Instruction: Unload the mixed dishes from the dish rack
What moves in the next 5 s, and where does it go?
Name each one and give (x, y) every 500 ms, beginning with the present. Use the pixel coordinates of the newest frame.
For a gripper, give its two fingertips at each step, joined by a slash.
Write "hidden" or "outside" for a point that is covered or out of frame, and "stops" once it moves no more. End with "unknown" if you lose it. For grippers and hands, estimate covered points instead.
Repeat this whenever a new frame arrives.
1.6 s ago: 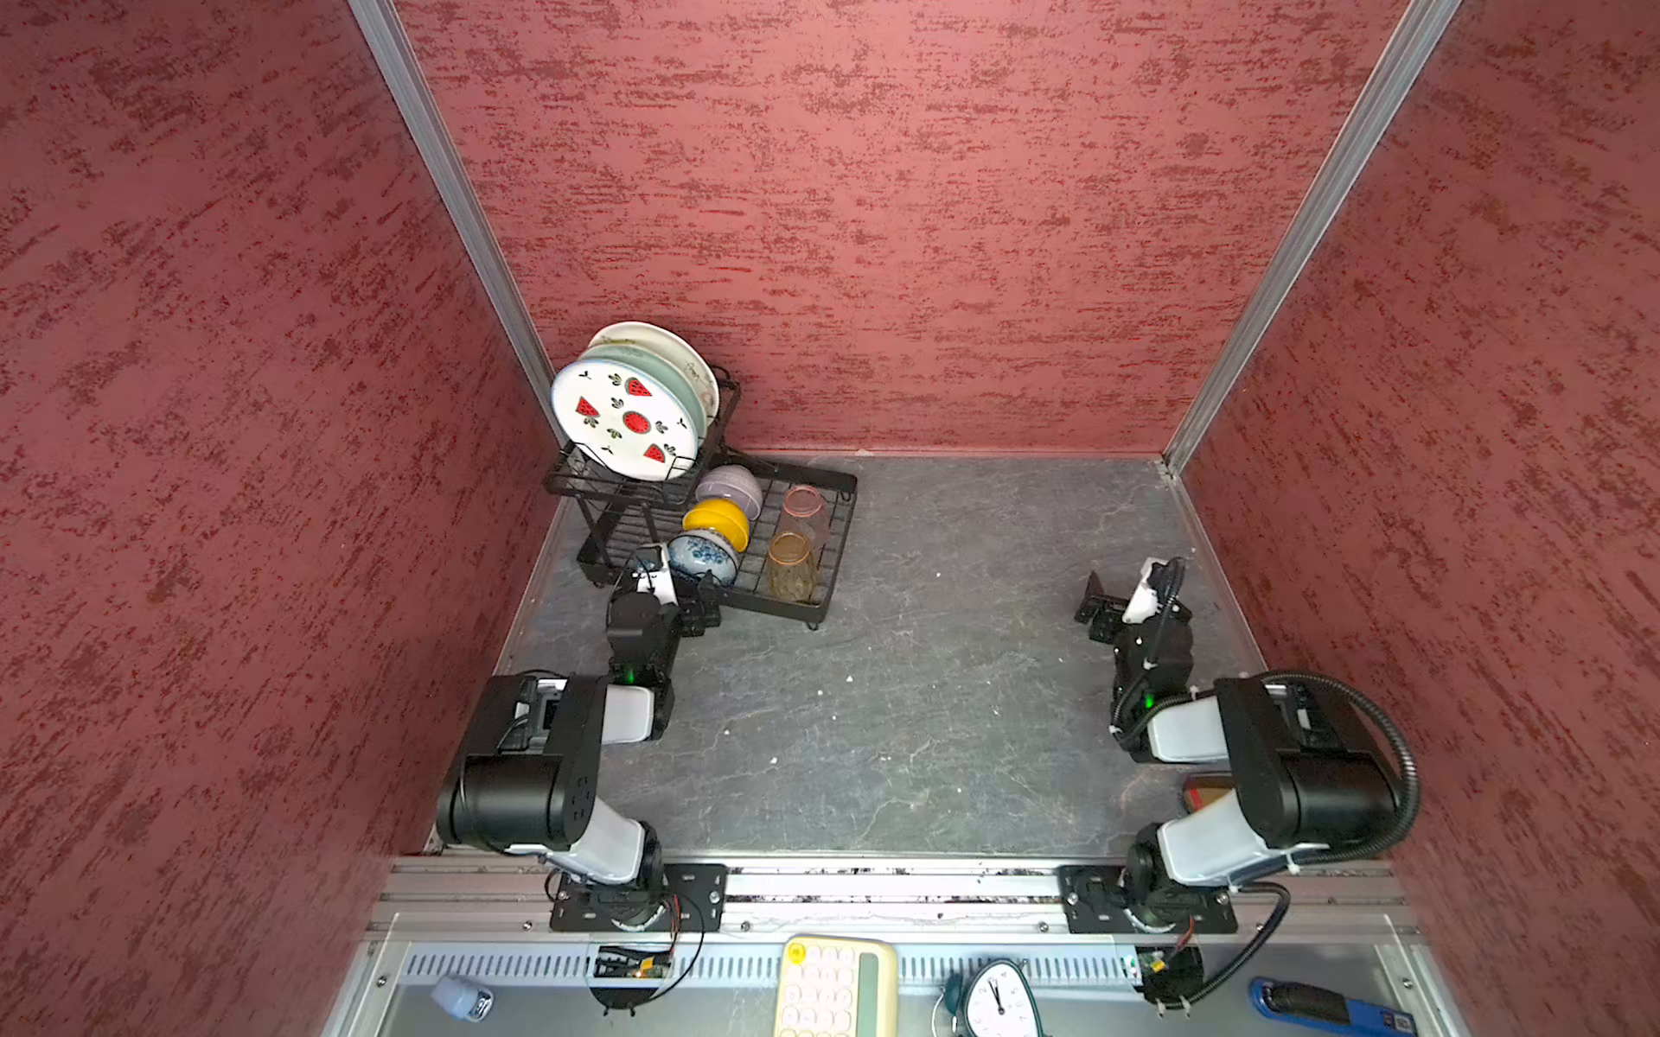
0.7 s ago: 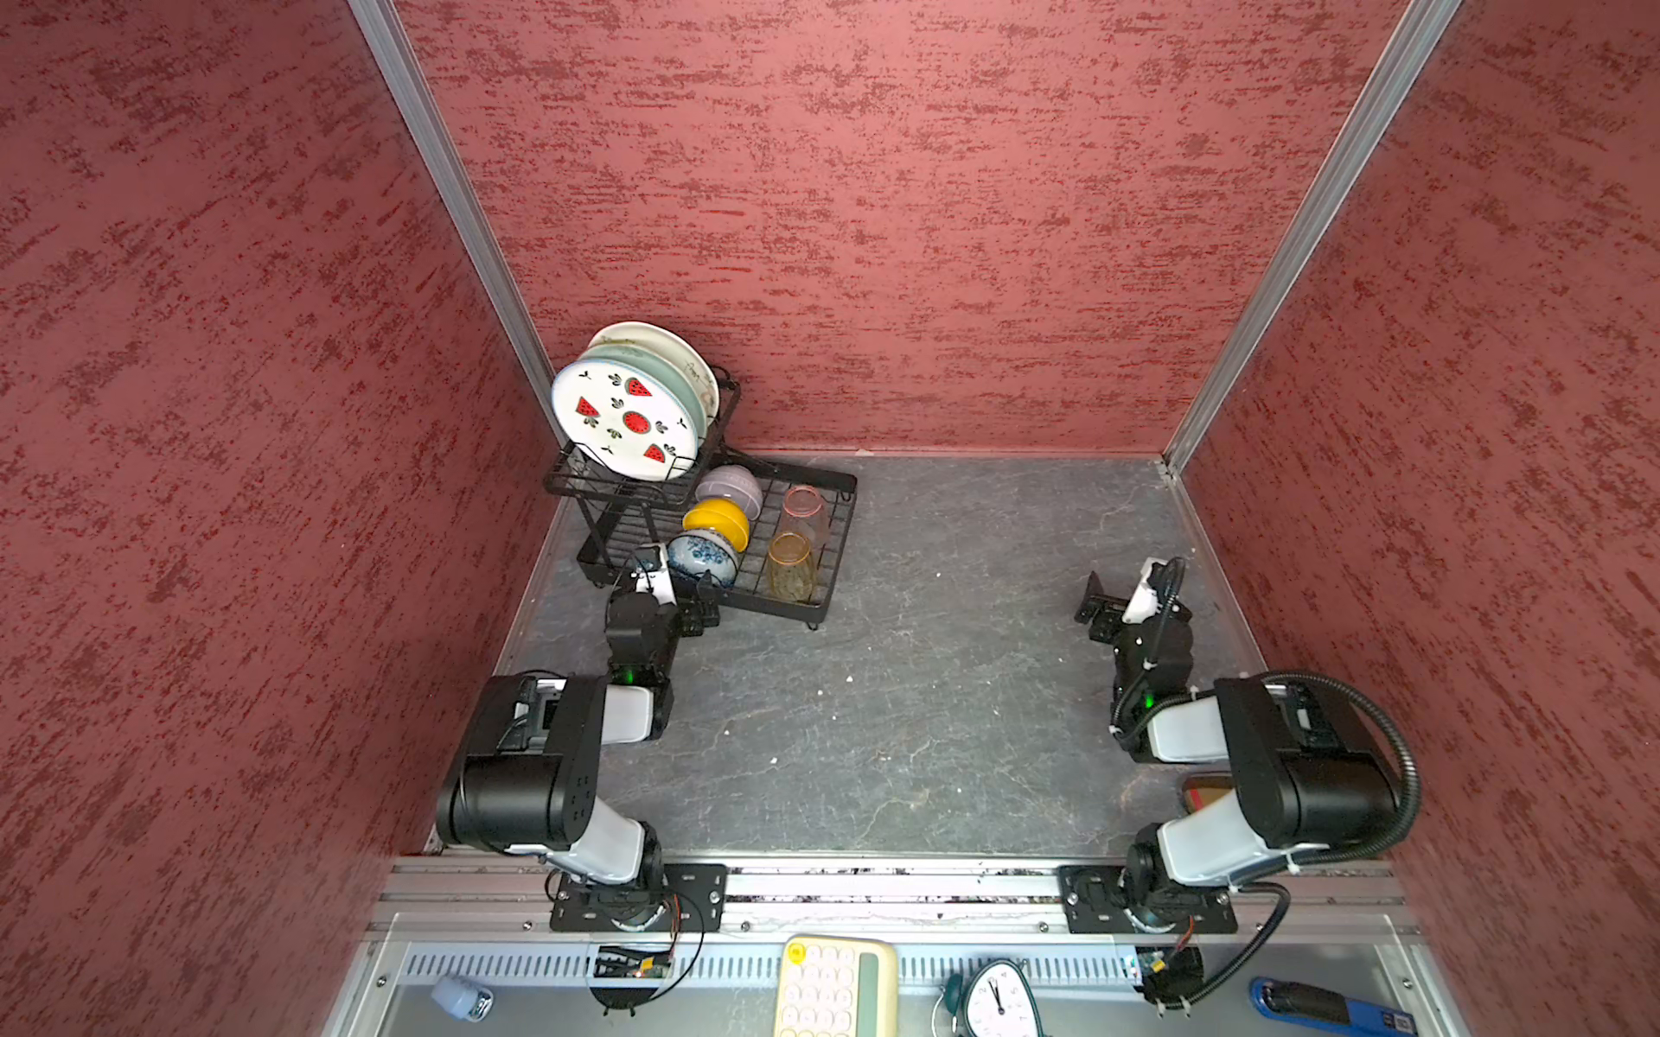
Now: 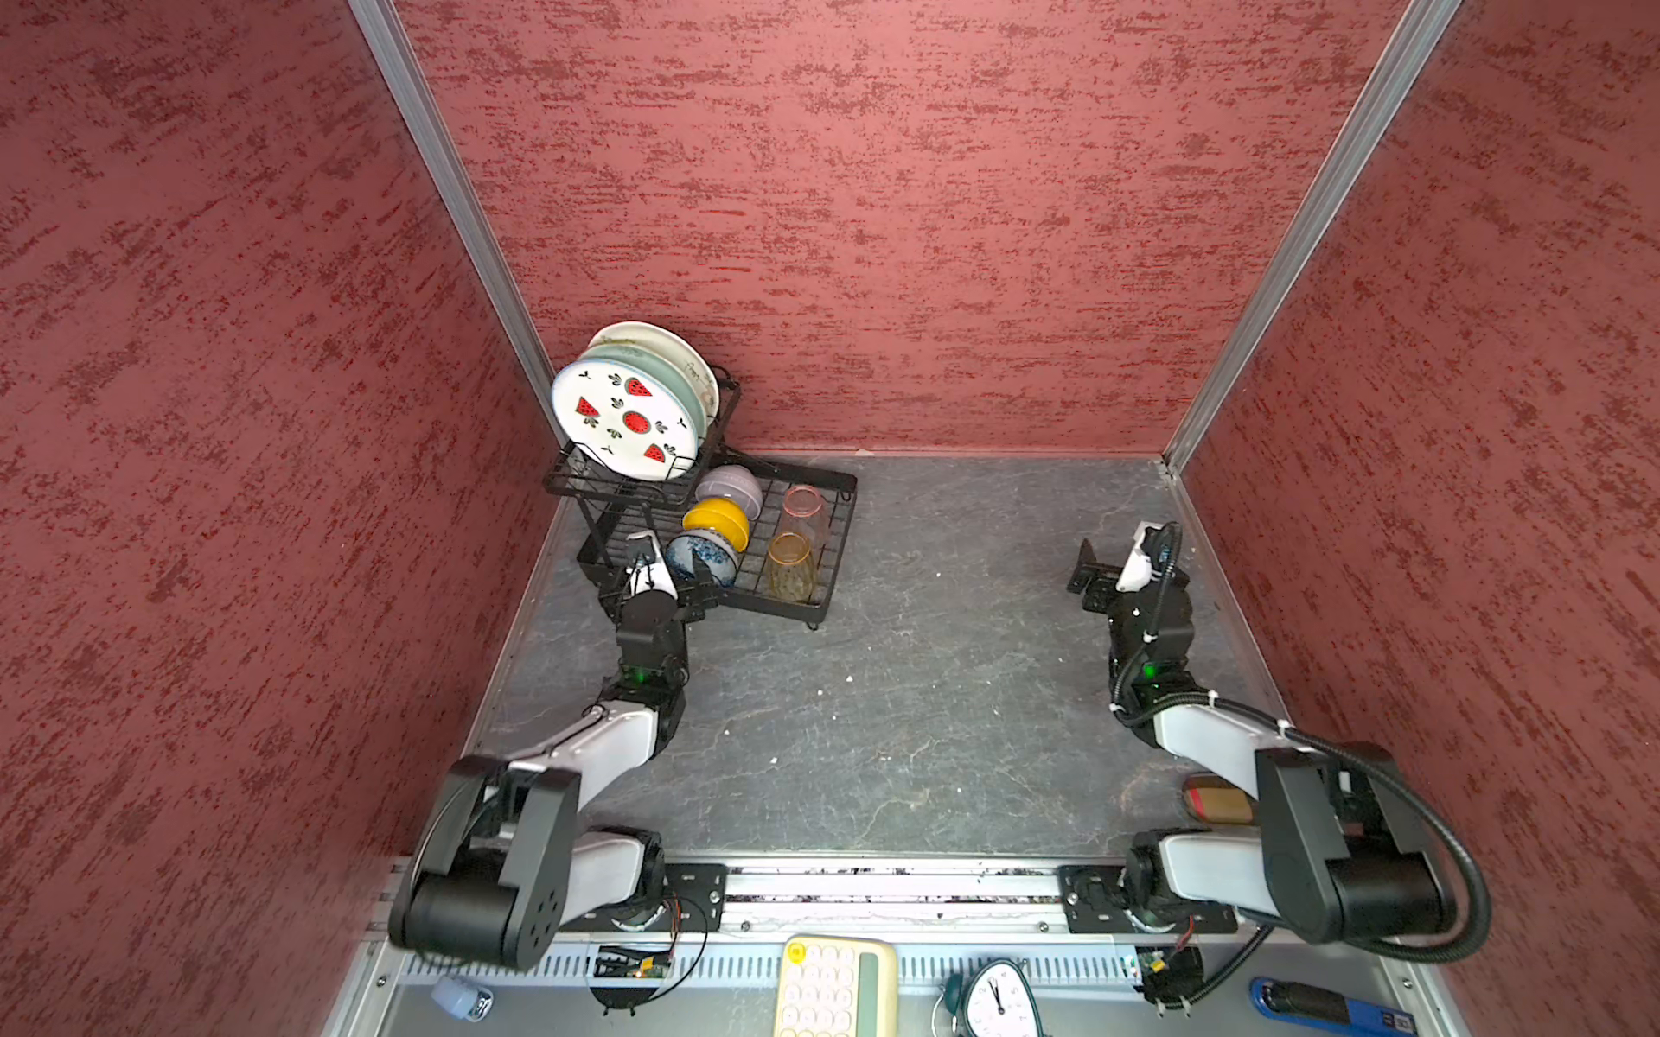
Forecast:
black wire dish rack with plates and bowls: (705, 513) (705, 513) (705, 513) (705, 513) (705, 513) (706, 513) (707, 513) (712, 514) (740, 522) (810, 547) (878, 559)
pink translucent cup: (804, 516) (804, 516) (804, 516) (804, 516) (804, 516) (805, 516) (806, 516) (810, 517) (835, 534) (894, 581) (938, 619)
amber translucent cup: (788, 565) (788, 565) (788, 565) (788, 565) (788, 565) (789, 565) (790, 565) (794, 567) (815, 582) (856, 624) (881, 647)
robot's left gripper: (623, 567)/(691, 552) (627, 599)/(689, 563) (679, 653)/(725, 613) (721, 627)/(753, 588) (738, 613)/(761, 583) (743, 611)/(759, 591) (747, 609)/(759, 592) (749, 608)/(762, 592) (766, 617)/(782, 603) (799, 649)/(818, 641) (826, 647)/(845, 646)
robot's right gripper: (1088, 542)/(1153, 554) (1080, 539)/(1143, 558) (1051, 562)/(1111, 577) (1040, 579)/(1097, 593) (1040, 585)/(1096, 599) (1040, 588)/(1096, 604) (1041, 592)/(1097, 609) (1043, 604)/(1099, 621) stops

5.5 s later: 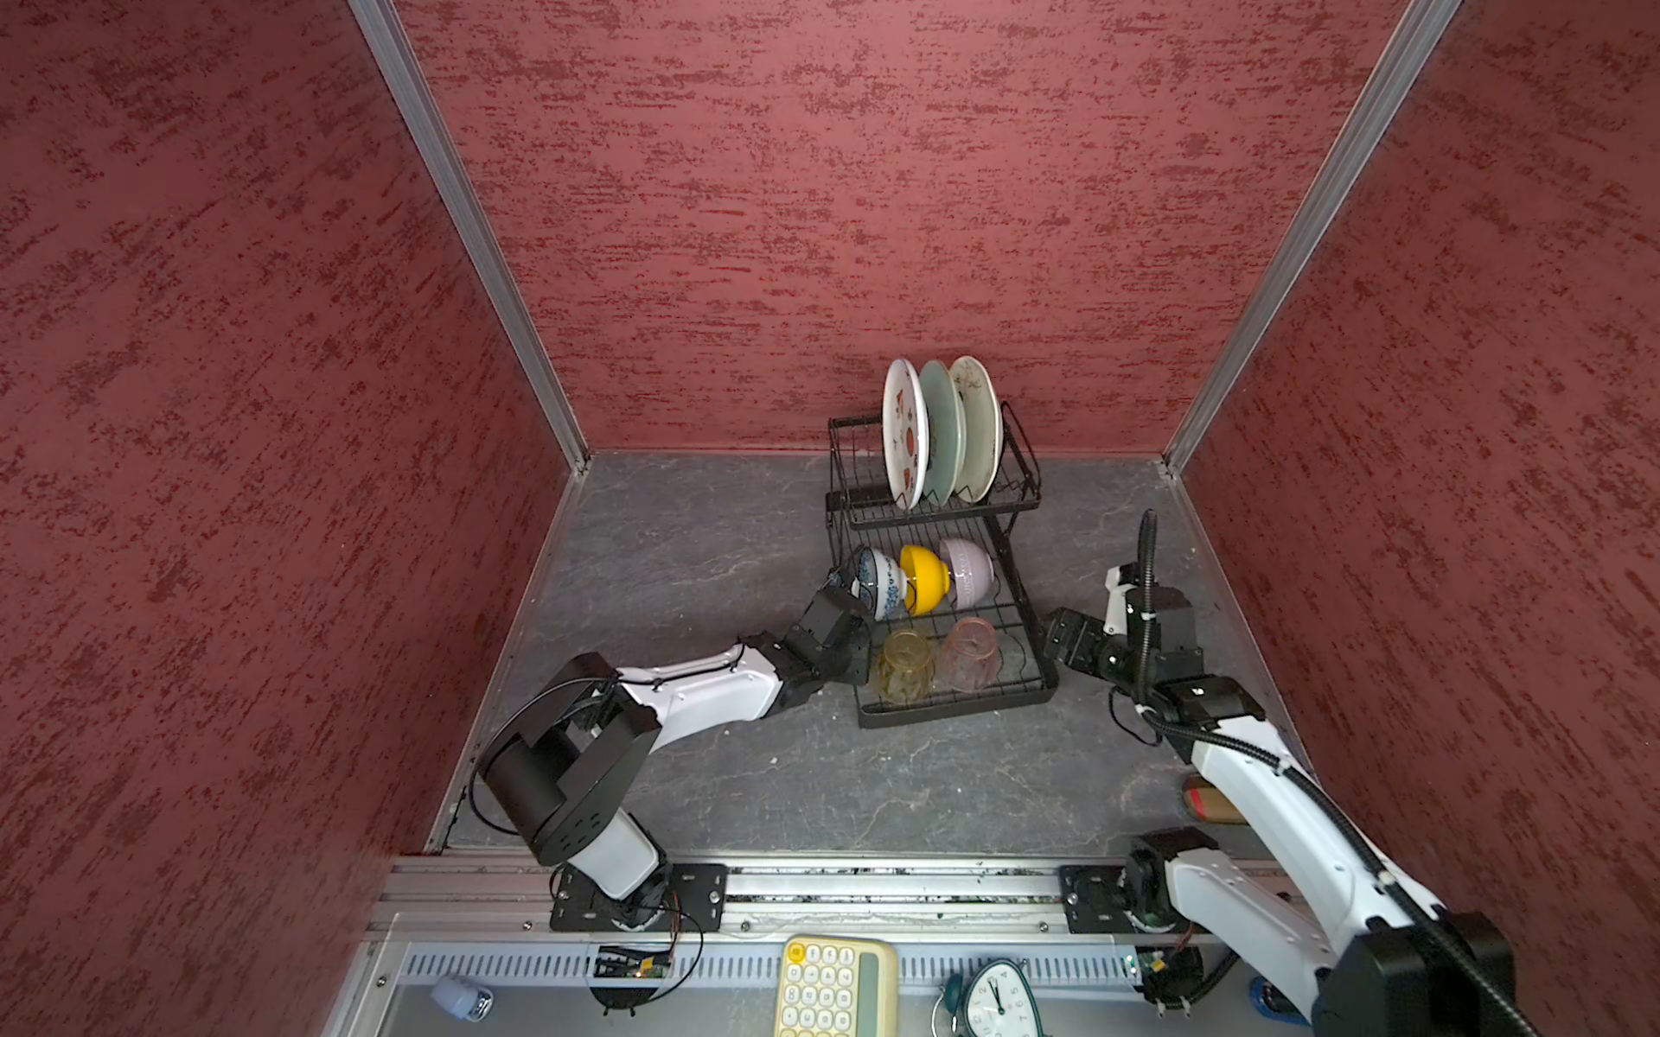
pink translucent cup: (970, 653) (957, 661) (941, 658) (937, 658) (931, 658) (931, 658) (931, 658) (932, 658) (933, 658) (934, 656) (936, 646)
amber translucent cup: (903, 666) (887, 664) (873, 656) stops
robot's left gripper: (850, 647)/(866, 650) (836, 637)/(848, 638) (824, 628)/(832, 628) (789, 640)/(819, 636) (737, 651)/(796, 634) (741, 649)/(800, 633) (745, 650)/(802, 632) (748, 638)/(805, 619) (750, 637)/(807, 618) (765, 635)/(819, 619) (800, 630)/(847, 619)
robot's right gripper: (1040, 621)/(1095, 640) (1035, 627)/(1090, 646) (1004, 633)/(1060, 643) (951, 644)/(1006, 645) (920, 654)/(978, 657) (912, 641)/(967, 647) (907, 641)/(960, 647) (911, 648)/(960, 655) (920, 647)/(965, 657) (925, 641)/(968, 654) (925, 627)/(962, 643)

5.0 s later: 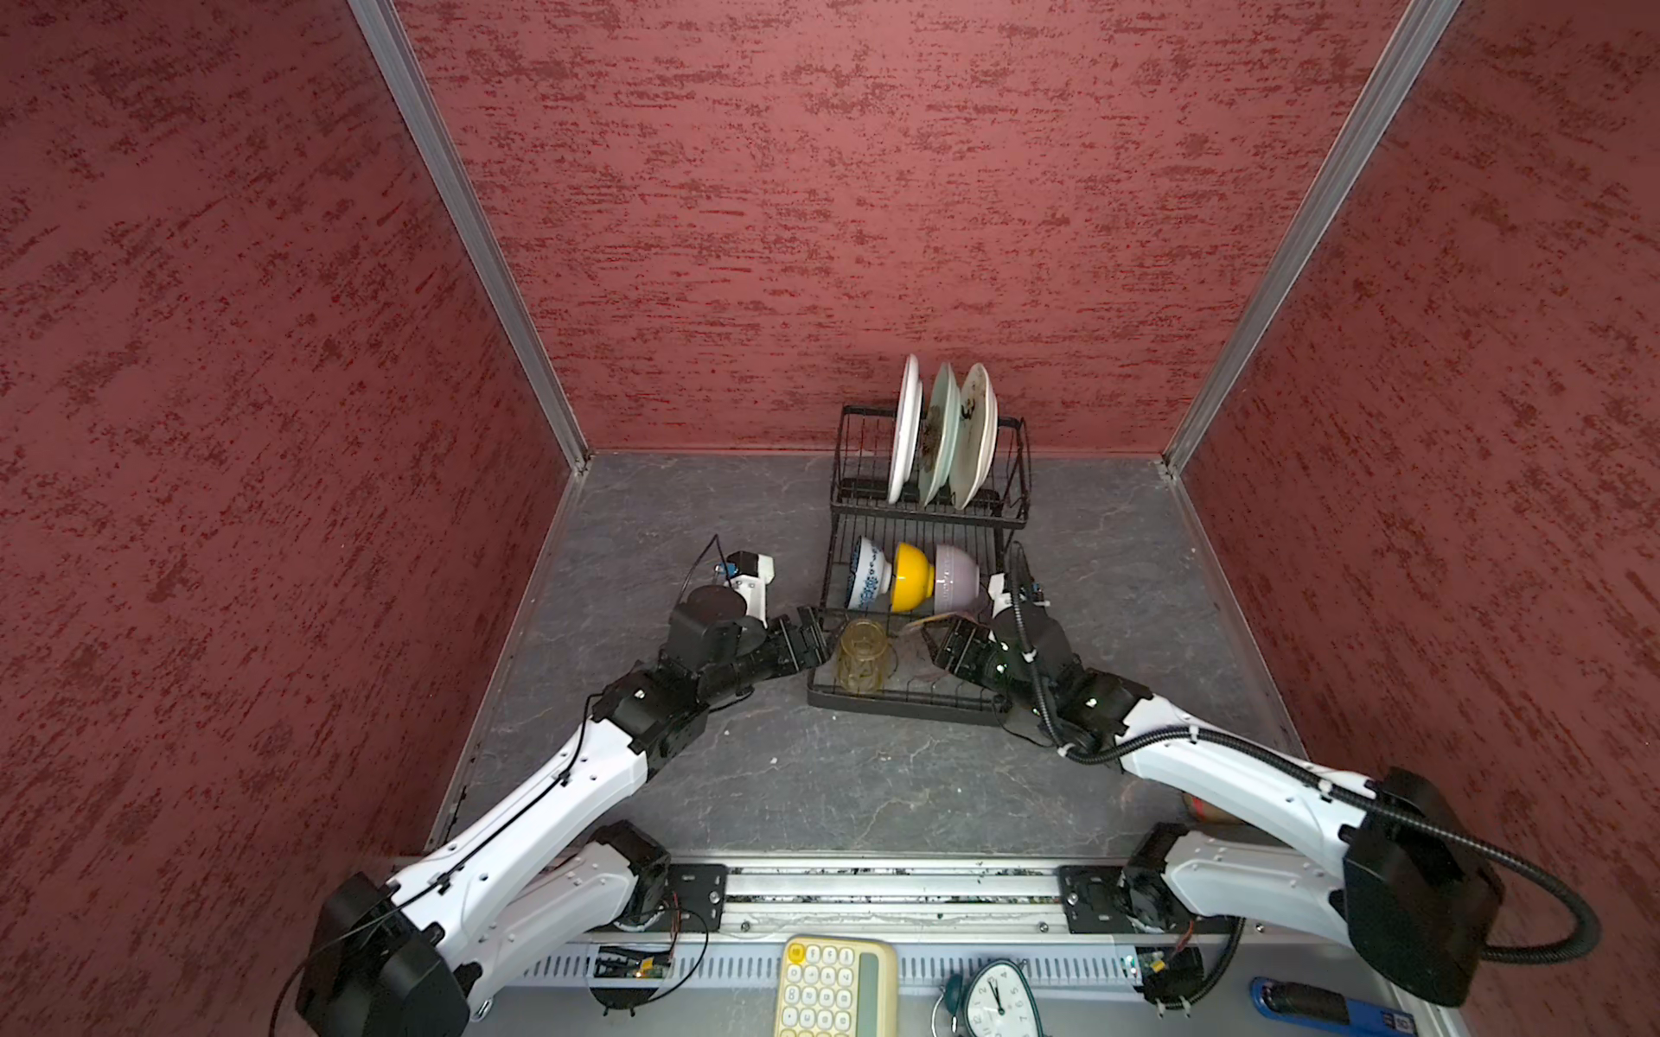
pink translucent cup: (936, 646) (944, 627) (944, 618) (942, 608) (932, 601) (904, 609) (826, 604) hidden hidden hidden (695, 544)
robot's left gripper: (800, 630)/(847, 619) (849, 622)/(890, 616) (892, 614)/(917, 610) (914, 608)/(927, 607) (930, 603)/(932, 603) (909, 608)/(911, 608) (837, 615)/(841, 614) (749, 559)/(752, 558) (715, 524)/(718, 522) (708, 534)/(712, 533) (693, 540)/(734, 527)
robot's right gripper: (925, 627)/(962, 643) (927, 601)/(954, 619) (931, 594)/(950, 612) (928, 589)/(941, 608) (933, 573)/(939, 595) (928, 583)/(944, 609) (948, 600)/(983, 621) (964, 627)/(1015, 636) (968, 641)/(1021, 645) (966, 647)/(1018, 649) (957, 655)/(1008, 657)

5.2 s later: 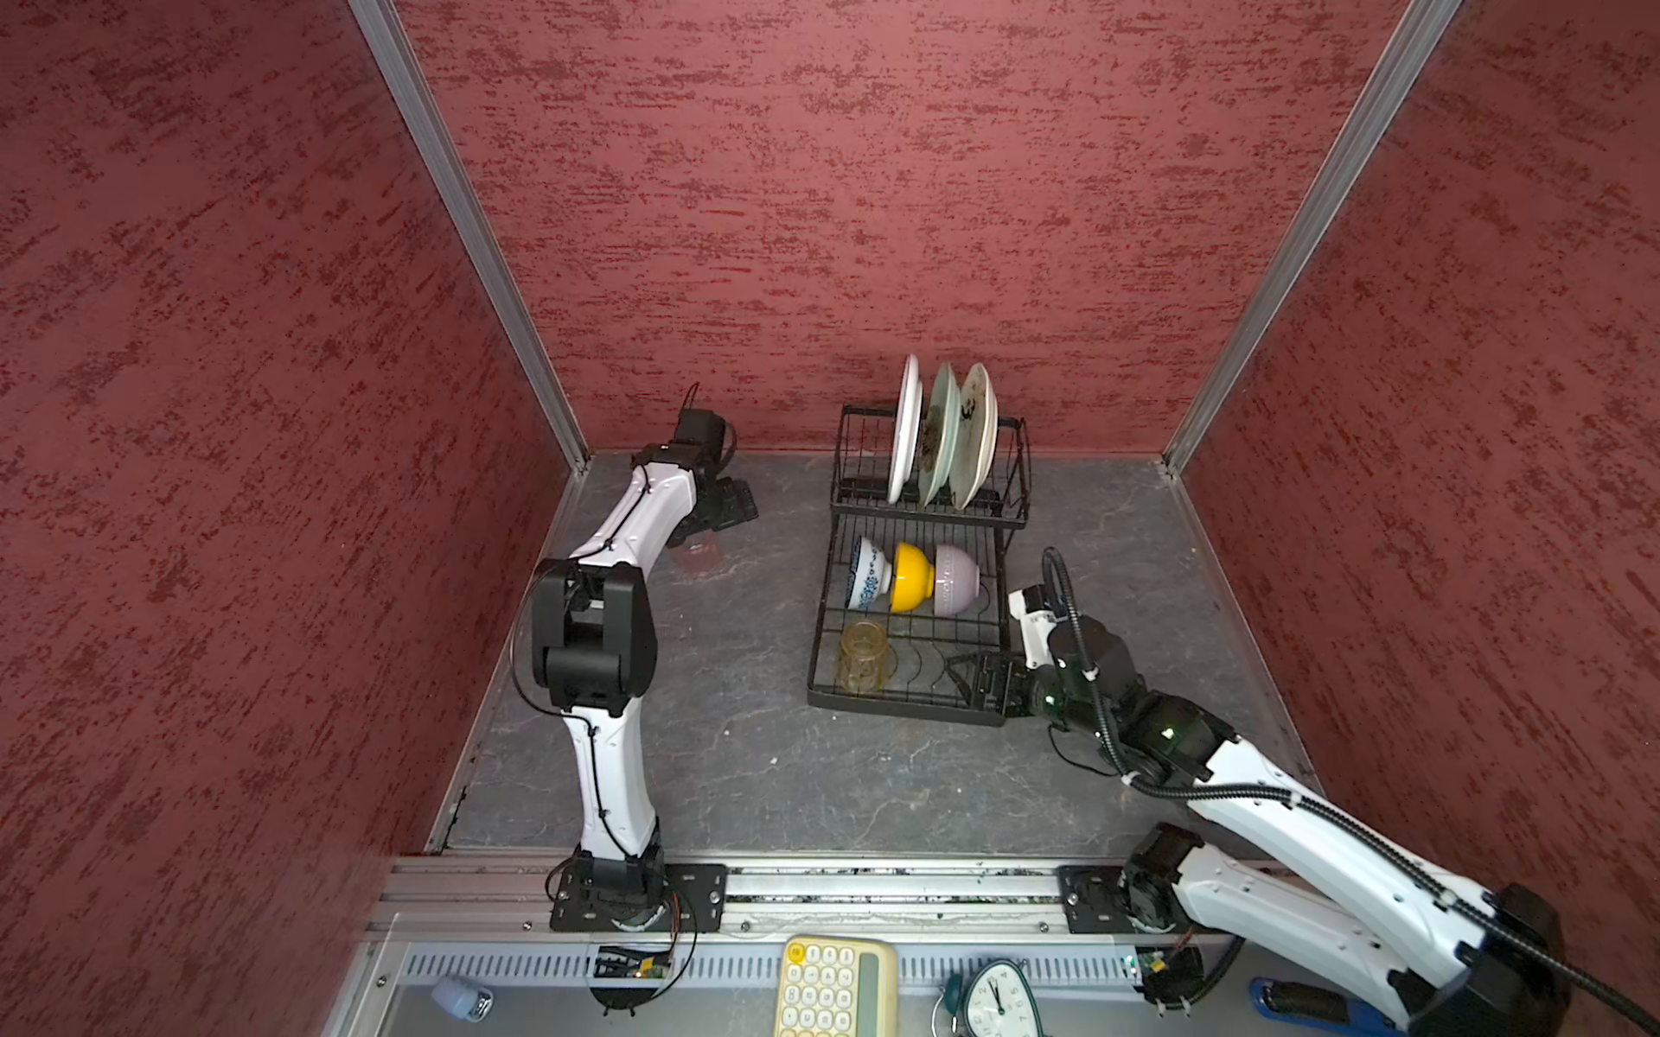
amber translucent cup: (864, 653) (864, 653) (864, 653) (864, 653) (864, 653) (864, 653) (864, 653) (864, 653) (859, 650) (860, 635) (871, 619)
robot's left gripper: (685, 533)/(742, 514) (701, 583)/(759, 557) (706, 608)/(765, 583) (712, 619)/(769, 595) (715, 618)/(771, 594) (718, 619)/(774, 595) (726, 622)/(781, 599) (728, 623)/(782, 599) (733, 627)/(784, 601) (758, 630)/(805, 604) (797, 615)/(824, 598)
robot's right gripper: (946, 666)/(998, 665) (899, 678)/(953, 670) (862, 665)/(918, 656) (842, 659)/(900, 651) (833, 657)/(889, 651) (837, 661)/(891, 655) (838, 652)/(888, 648) (840, 648)/(887, 645) (841, 641)/(886, 639) (858, 624)/(899, 629) (880, 590)/(912, 603)

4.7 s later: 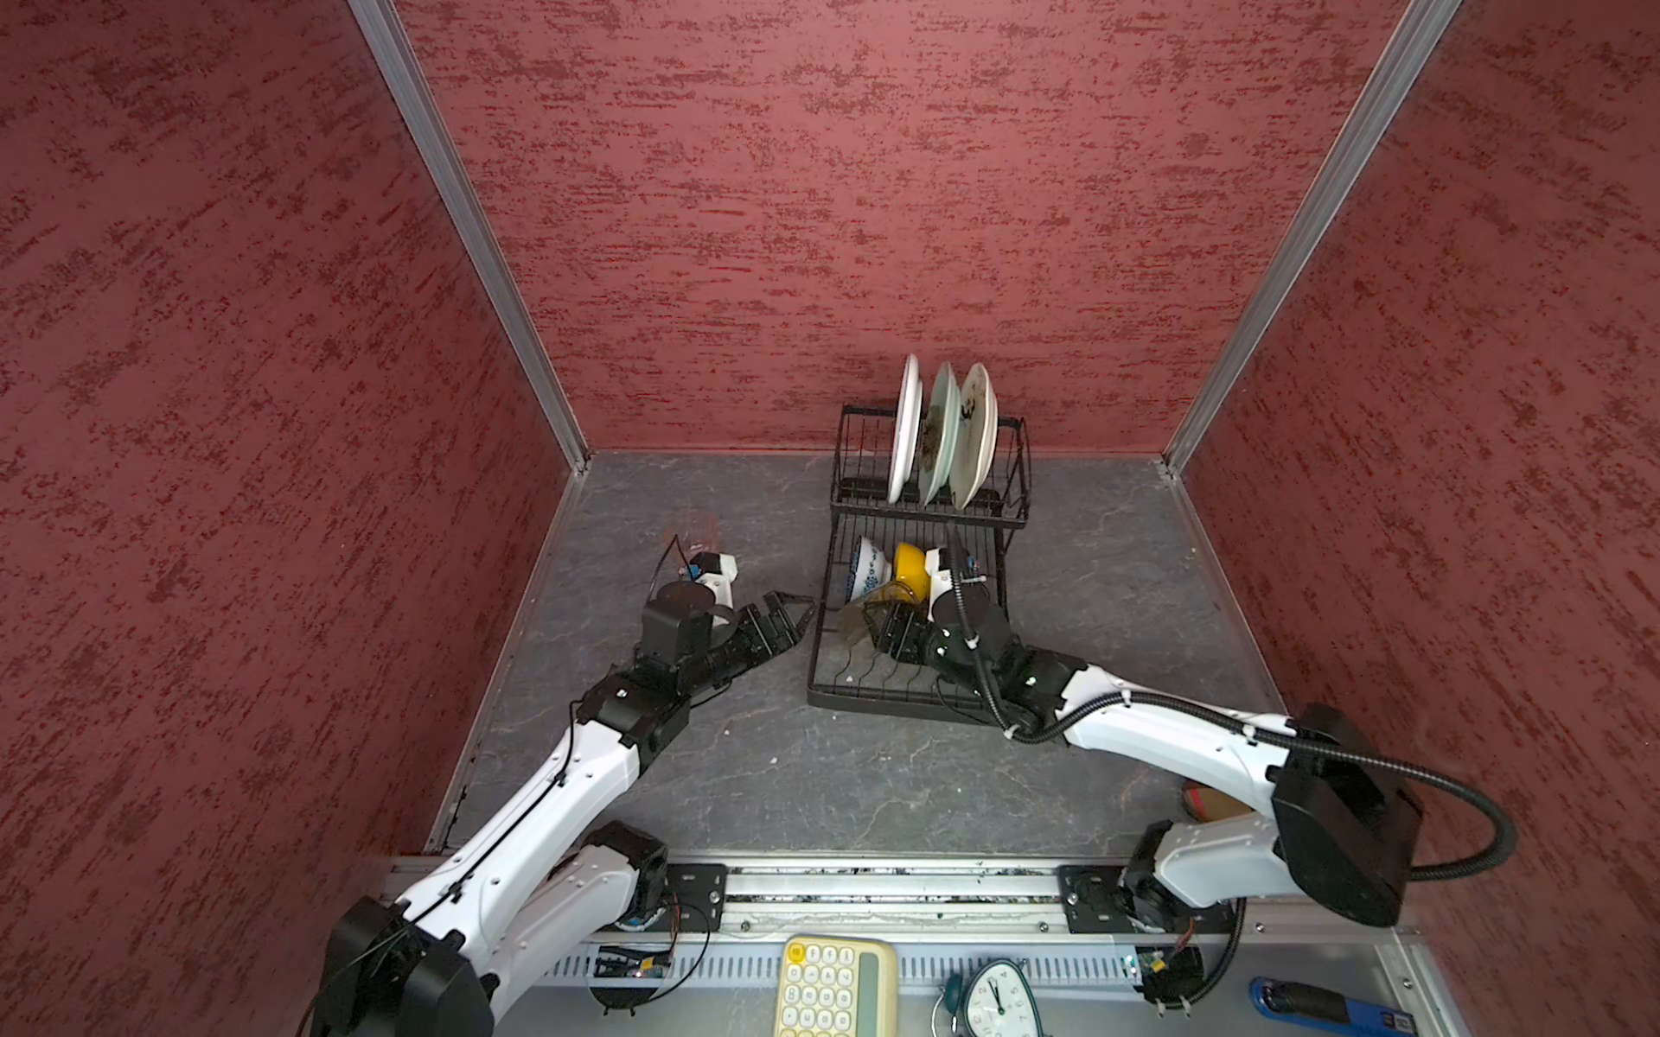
amber translucent cup: (864, 625) (877, 613) (885, 600) (887, 594) (881, 590) (858, 606) hidden hidden (657, 590) (629, 571) (622, 574)
robot's left gripper: (772, 628)/(814, 604) (825, 606)/(841, 594) (863, 602)/(875, 595) (877, 592)/(884, 588) (886, 585)/(887, 585) (864, 607)/(866, 606) (797, 587)/(800, 585) (700, 589)/(704, 587) (669, 588)/(673, 586) (643, 558)/(647, 557) (641, 571)/(644, 569)
robot's right gripper: (867, 607)/(905, 615) (887, 584)/(915, 599) (893, 579)/(916, 596) (896, 577)/(913, 594) (894, 570)/(906, 590) (900, 586)/(930, 607) (921, 606)/(967, 620) (940, 612)/(996, 616) (941, 614)/(998, 614) (951, 625)/(1008, 625) (960, 632)/(1018, 633)

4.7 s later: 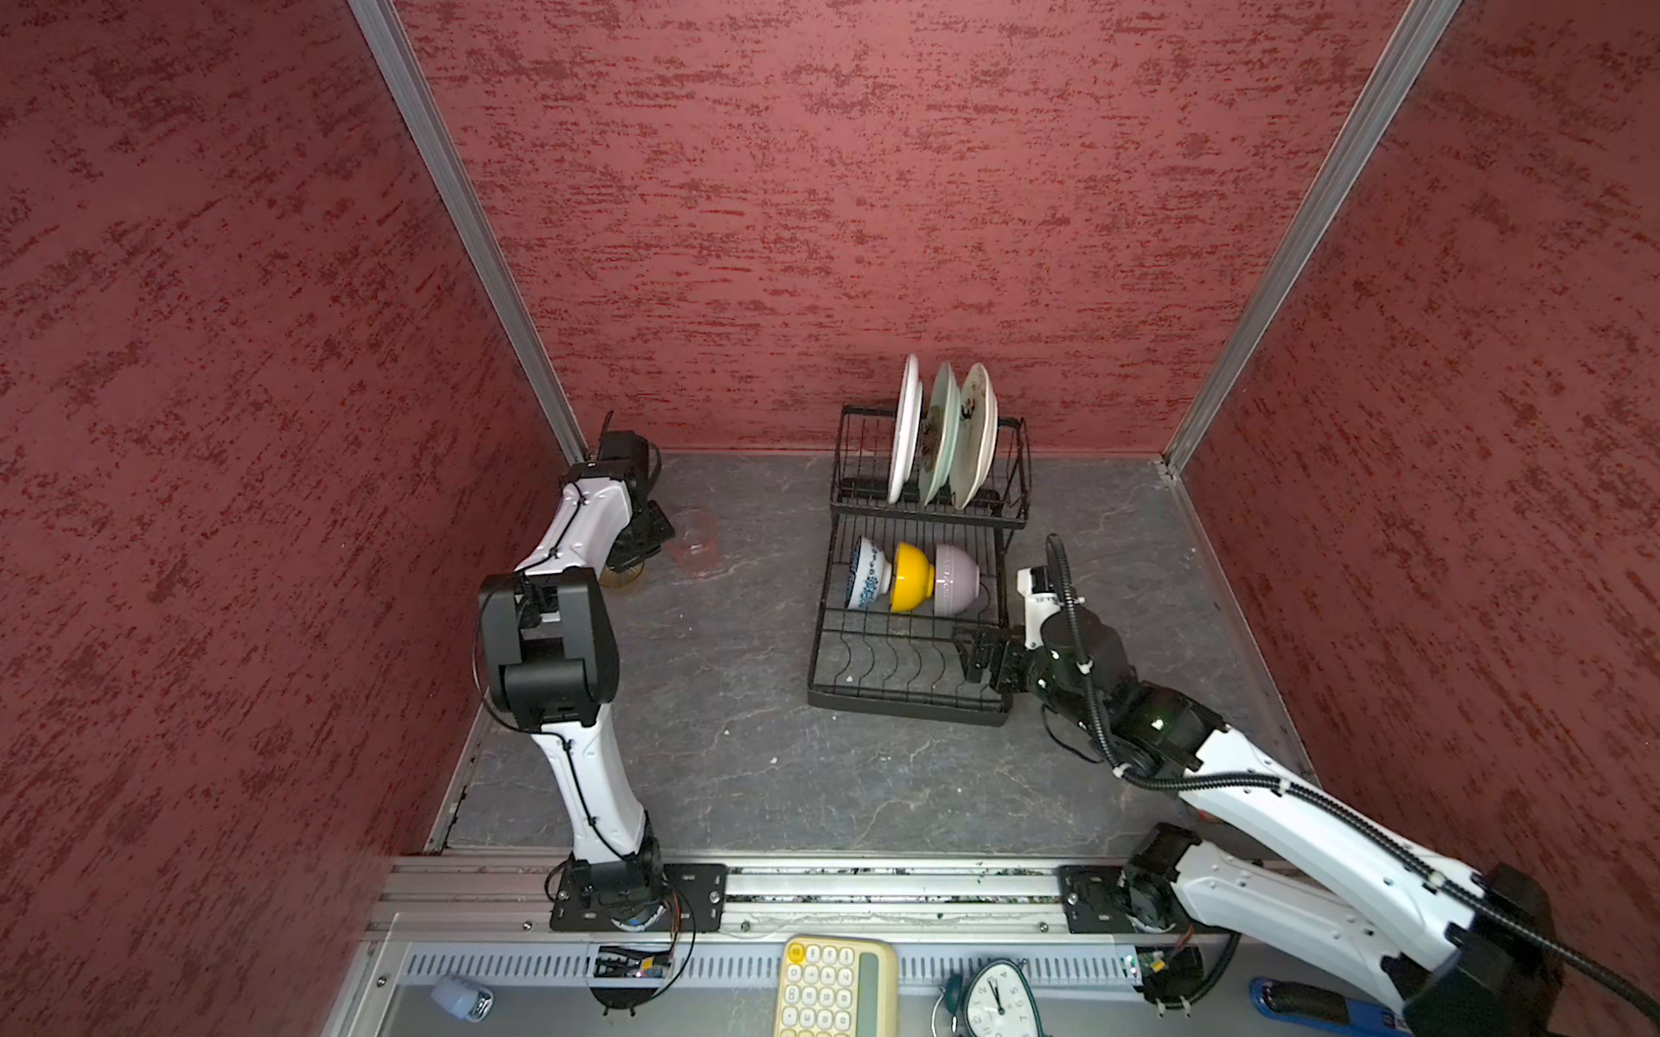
robot's left gripper: (638, 558)/(642, 556) (638, 568)/(647, 564) (624, 571)/(662, 551) (615, 561)/(674, 530) (663, 570)/(725, 540) (738, 608)/(800, 587) (770, 603)/(828, 584) (775, 578)/(833, 560) stops

